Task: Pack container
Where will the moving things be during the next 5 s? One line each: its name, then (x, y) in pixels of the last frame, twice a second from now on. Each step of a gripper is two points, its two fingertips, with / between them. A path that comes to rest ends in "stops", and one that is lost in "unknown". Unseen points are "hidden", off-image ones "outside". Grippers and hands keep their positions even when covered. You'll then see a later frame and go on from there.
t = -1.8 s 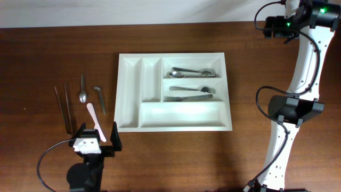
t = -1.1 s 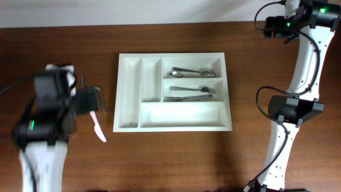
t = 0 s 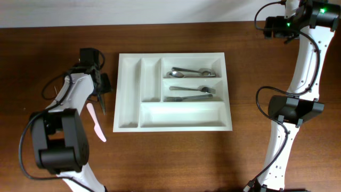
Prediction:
small metal teaspoon: (100, 99) (101, 98) hidden hidden hidden hidden hidden hidden (152, 84) stops
robot's left gripper: (92, 92)/(106, 88) (98, 92)/(106, 89) (102, 90)/(102, 90) (98, 67)/(98, 67) (132, 59)/(132, 59) (150, 63)/(150, 63) (144, 71)/(162, 70) (105, 64)/(127, 60) (50, 70)/(76, 64) (59, 83)/(79, 76) (79, 94)/(91, 90)

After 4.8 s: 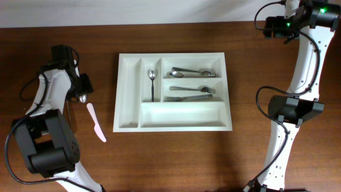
small metal teaspoon: (83, 90) (83, 90) (86, 89) (84, 88) (105, 68) (130, 74) (156, 80) stops
robot's left gripper: (75, 95)/(89, 91) (79, 89)/(91, 85) (89, 90)/(89, 90) (88, 91)/(88, 91) (119, 67)/(119, 67) (146, 72)/(146, 72) (151, 76)/(160, 75) (104, 82)/(128, 74) (64, 88)/(93, 77) (82, 113)/(107, 103) (93, 124)/(108, 116)

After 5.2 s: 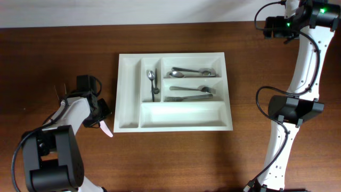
pale pink plastic knife: (101, 119) (97, 107) (100, 99) (113, 95) (129, 92) hidden hidden (171, 118) stops
robot's left gripper: (100, 119)/(101, 118) (98, 113)/(100, 112) (99, 91)/(100, 90) (120, 88)/(121, 88) (132, 86)/(134, 87) (166, 96)/(167, 97) (176, 112)/(176, 114) (163, 87)/(174, 108) (68, 97)/(90, 91) (61, 109)/(80, 100) (68, 114)/(85, 107)

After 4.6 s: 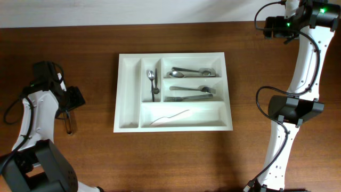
metal tongs: (65, 109) (65, 109) (70, 107) (92, 92) (123, 74) (131, 83) (133, 92) stops
robot's left gripper: (63, 110)/(80, 102) (70, 116)/(87, 110) (79, 113)/(79, 113) (81, 96)/(81, 96) (130, 79)/(130, 79) (132, 86)/(138, 85) (89, 63)/(116, 59) (74, 65)/(105, 60) stops

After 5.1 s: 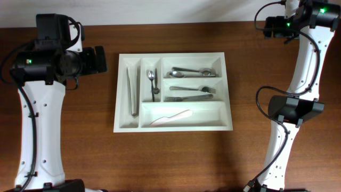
robot's right gripper: (264, 32)/(290, 32) (264, 32)/(290, 32) (264, 32)/(290, 32) (264, 32)/(290, 32) (264, 32)/(290, 32) (264, 32)/(290, 32) (264, 32)/(290, 32) outside (298, 57)/outside (261, 107)/(295, 107) (245, 115)/(275, 113)

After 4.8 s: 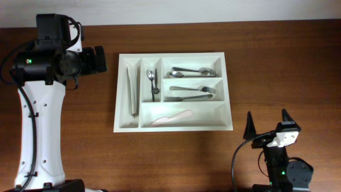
robot's left gripper: (74, 65)/(104, 60) (74, 65)/(104, 60) (74, 65)/(104, 60) (74, 65)/(104, 60) (74, 65)/(104, 60) (58, 65)/(93, 59) (2, 118)/(54, 110) (47, 112)/(84, 105) (67, 119)/(97, 112) (75, 124)/(103, 118) (82, 126)/(108, 120)
robot's right gripper: (250, 112)/(281, 110) (243, 116)/(271, 115) stops

